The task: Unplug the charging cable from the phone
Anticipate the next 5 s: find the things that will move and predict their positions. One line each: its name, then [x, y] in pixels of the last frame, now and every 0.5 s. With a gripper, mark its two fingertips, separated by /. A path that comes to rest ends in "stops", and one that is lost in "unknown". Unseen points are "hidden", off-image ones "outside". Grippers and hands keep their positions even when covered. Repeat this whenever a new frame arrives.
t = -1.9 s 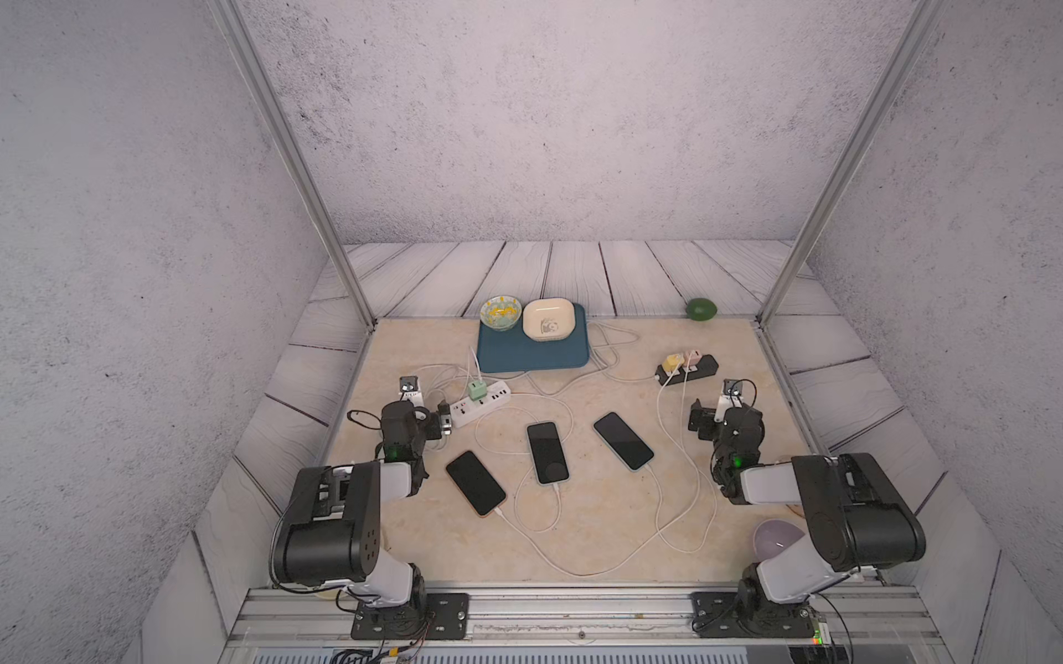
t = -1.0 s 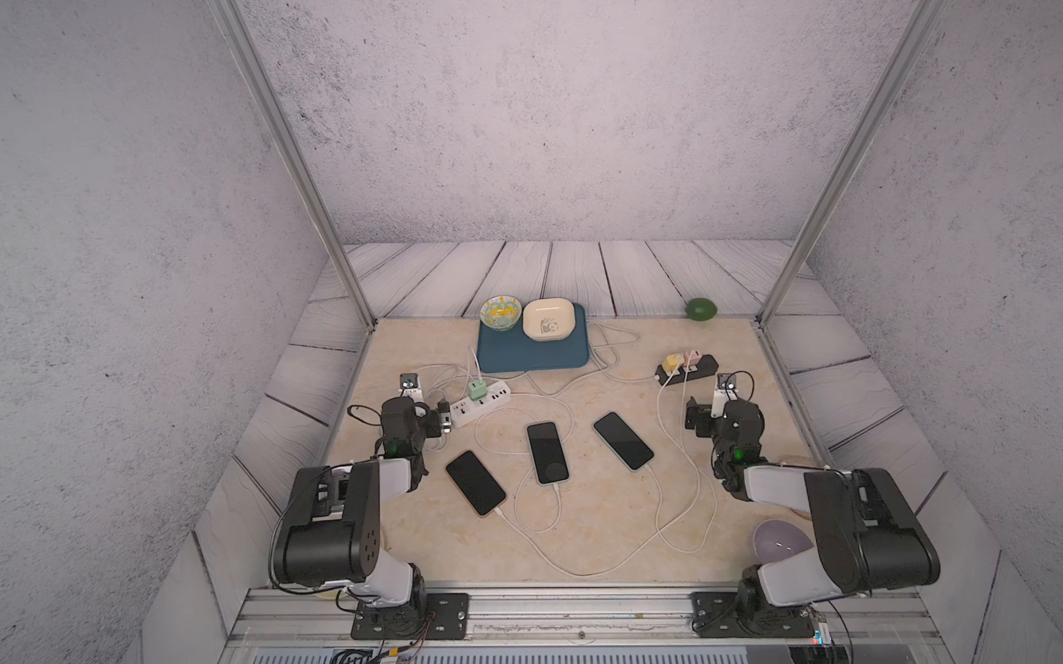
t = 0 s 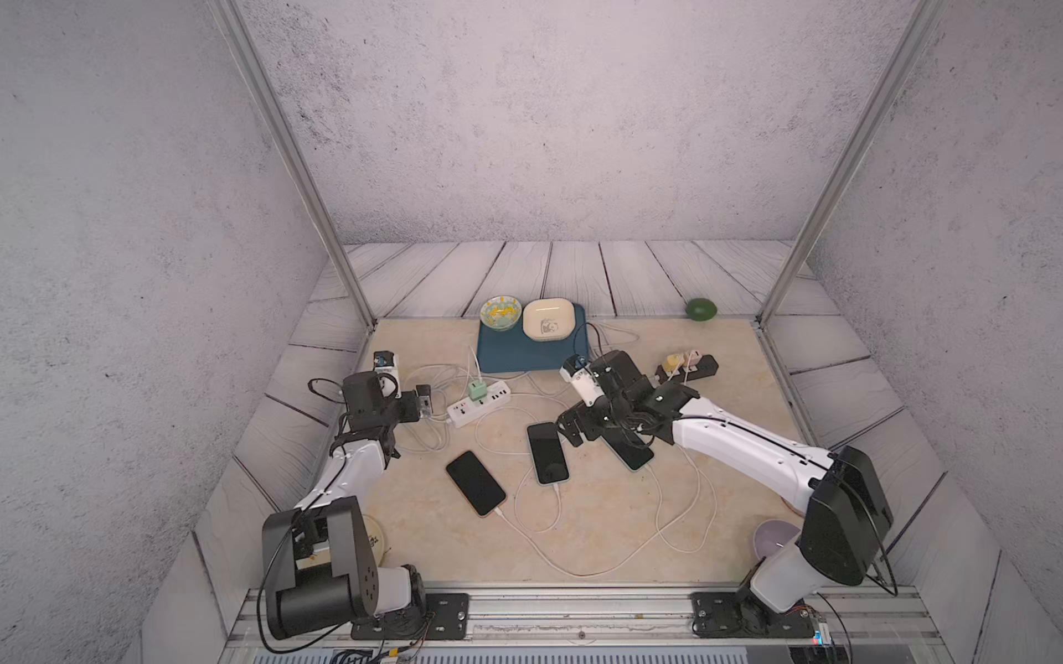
phone with pink case: [475, 481] [475, 481] [475, 481] [475, 481] [475, 481] [475, 480] [493, 447] [517, 430] stops
robot's left gripper: [388, 391]/[428, 388] [383, 399]/[424, 395] [378, 402]/[419, 397] [374, 404]/[416, 399] [373, 405]/[415, 400] [372, 406]/[413, 400] [376, 403]/[417, 398] [411, 388]/[442, 389] [417, 389]/[447, 391] [402, 394]/[437, 392] [396, 396]/[433, 393]
robot's right gripper: [558, 425]/[590, 403] [488, 462]/[522, 434] [469, 494]/[500, 462] [460, 503]/[490, 469] [465, 502]/[493, 470] [468, 496]/[491, 472] [487, 458]/[511, 441] [502, 415]/[514, 415] [505, 398]/[528, 396] [504, 420]/[540, 403] [501, 437]/[533, 412]

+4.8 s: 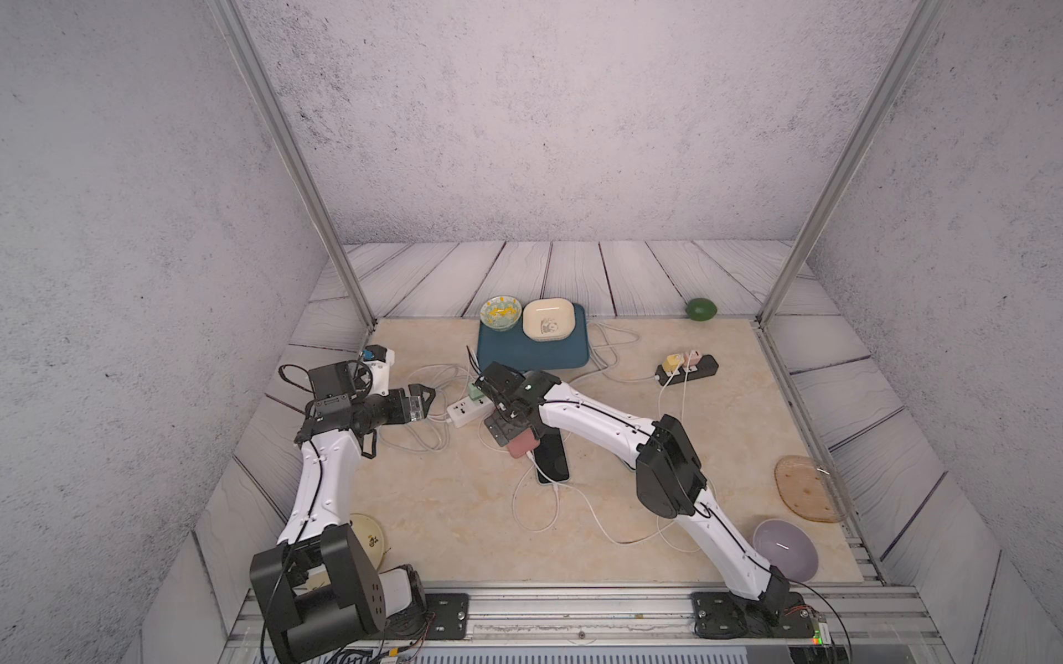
phone with pink case: [515, 430] [514, 430] [512, 430] [510, 430] [514, 421] [519, 412] [503, 398] [488, 403] [477, 422] [472, 427] [467, 428]
robot's left gripper: [397, 395]/[433, 392] [395, 397]/[432, 393] [395, 397]/[432, 393] [395, 397]/[432, 393] [398, 397]/[434, 393] [428, 384]/[453, 392] [449, 386]/[460, 408] [449, 379]/[457, 404] [453, 384]/[461, 417] [459, 387]/[466, 420] [464, 390]/[470, 423]
robot's right gripper: [501, 430]/[534, 406] [501, 441]/[531, 416] [504, 441]/[530, 420] [504, 439]/[527, 420] [506, 421]/[532, 404] [516, 415]/[538, 406] [502, 409]/[510, 400] [491, 414]/[491, 401] [480, 435]/[480, 417] [475, 442]/[475, 421] [471, 443]/[470, 420]

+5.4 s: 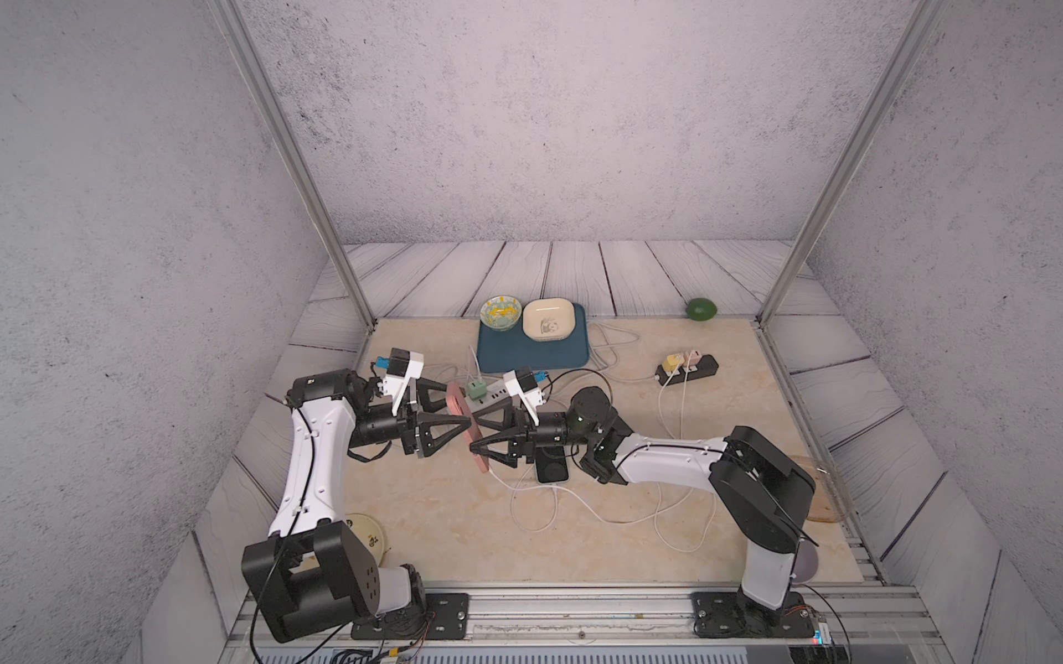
phone with pink case: [467, 428] [468, 429] [468, 430] [468, 430] [468, 430] [468, 430] [468, 430] [468, 430] [465, 423] [455, 435] [449, 452]
robot's left gripper: [465, 394]/[470, 421] [466, 396]/[471, 424] [466, 397]/[471, 424] [466, 397]/[471, 424] [466, 396]/[471, 423] [466, 396]/[471, 423] [466, 397]/[471, 423] [466, 395]/[471, 422] [464, 391]/[469, 415] [448, 405]/[469, 416] [442, 424]/[472, 434]
robot's right gripper: [470, 444]/[470, 420] [472, 453]/[473, 423] [490, 473]/[491, 441] [494, 486]/[495, 465] [491, 479]/[491, 477] [488, 481]/[488, 480] [491, 490]/[491, 489] [491, 491]/[494, 476] [516, 450]/[528, 430] [533, 442]/[556, 417] [548, 423]/[579, 400]

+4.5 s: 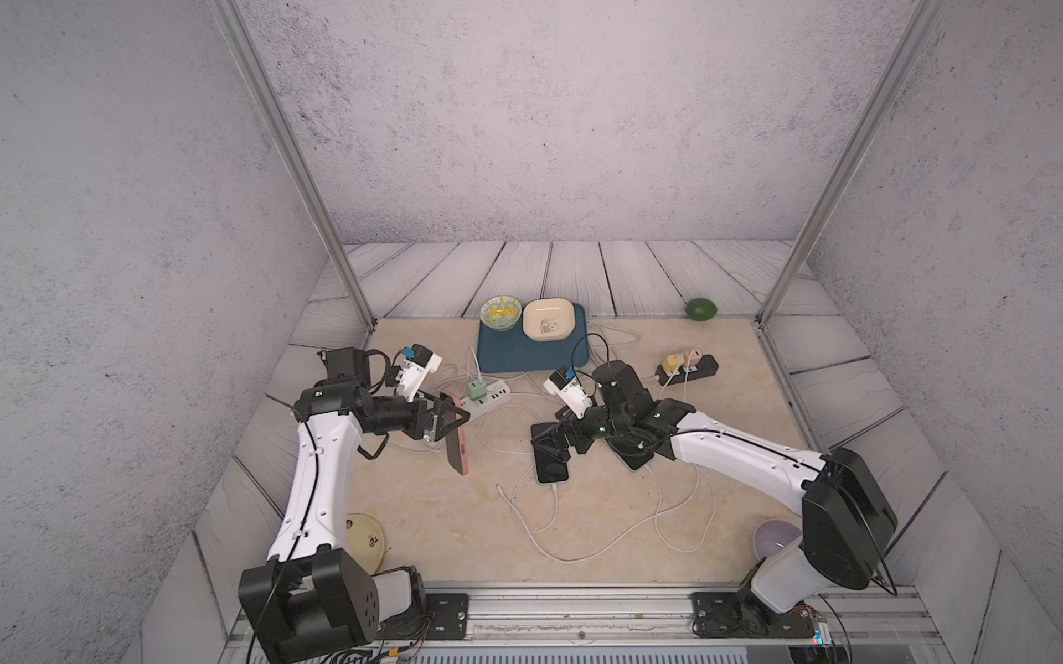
phone with pink case: [455, 435] [449, 452] [443, 470] [447, 478] stops
phone with light blue case: [550, 452] [550, 452] [550, 452] [550, 452] [550, 452] [550, 452] [550, 452] [550, 452] [548, 448] [542, 438] [537, 428]
robot's left gripper: [448, 405]/[469, 416] [442, 424]/[472, 434] [438, 442]/[467, 458] [449, 452]/[476, 470] [450, 453]/[477, 470] [451, 452]/[477, 469] [450, 444]/[483, 465] [450, 436]/[483, 457] [450, 433]/[484, 453] [454, 423]/[488, 444] [464, 400]/[497, 417]
robot's right gripper: [533, 442]/[556, 417] [548, 423]/[579, 400] [553, 434]/[585, 412] [553, 439]/[586, 420] [552, 435]/[589, 422] [534, 455]/[571, 440] [535, 463]/[572, 447] [532, 464]/[567, 448] [536, 462]/[566, 450] [543, 459]/[571, 447] [533, 439]/[557, 431]

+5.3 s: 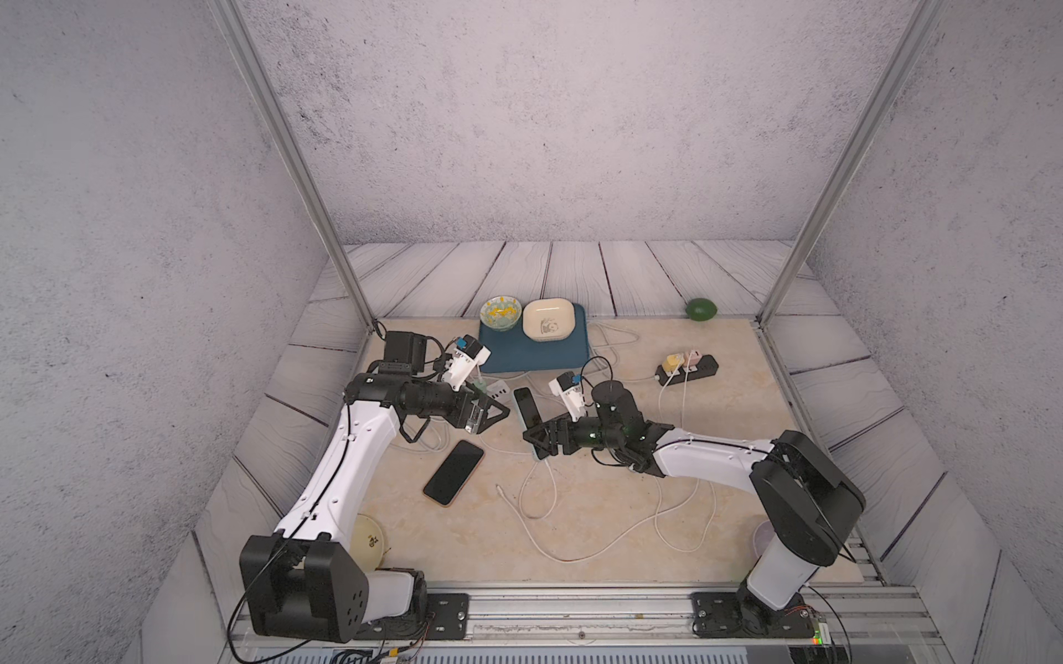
phone with light blue case: [533, 422] [526, 414] [519, 411] [514, 423] stops
robot's left gripper: [482, 394]/[508, 412] [499, 394]/[516, 413] stops
robot's right gripper: [525, 434]/[542, 427] [522, 417]/[525, 407] [520, 424]/[518, 412] [514, 436]/[511, 423] [513, 437]/[510, 424] [512, 441]/[510, 424] [519, 460]/[517, 440] [525, 478]/[523, 459] [519, 495]/[519, 483] [519, 492]/[518, 491] [520, 503]/[520, 502]

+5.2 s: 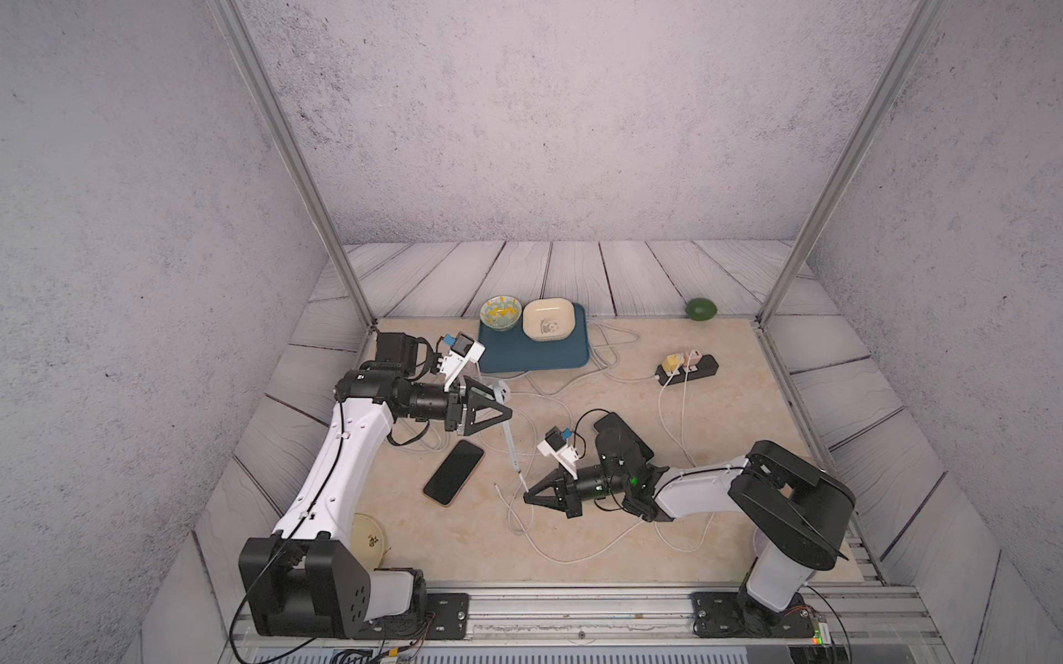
phone with light blue case: [507, 425] [506, 426] [505, 426] [505, 427] [505, 427] [505, 428] [505, 428] [505, 429] [509, 432] [520, 442] [538, 447]
robot's right gripper: [526, 499]/[526, 498] [537, 490]/[540, 487] [541, 473]/[555, 464] [534, 465]/[547, 447] [522, 469]/[528, 442] [508, 466]/[513, 439] [503, 460]/[505, 437] [503, 458]/[504, 438] [505, 462]/[507, 443] [515, 468]/[522, 449] [531, 469]/[549, 453]

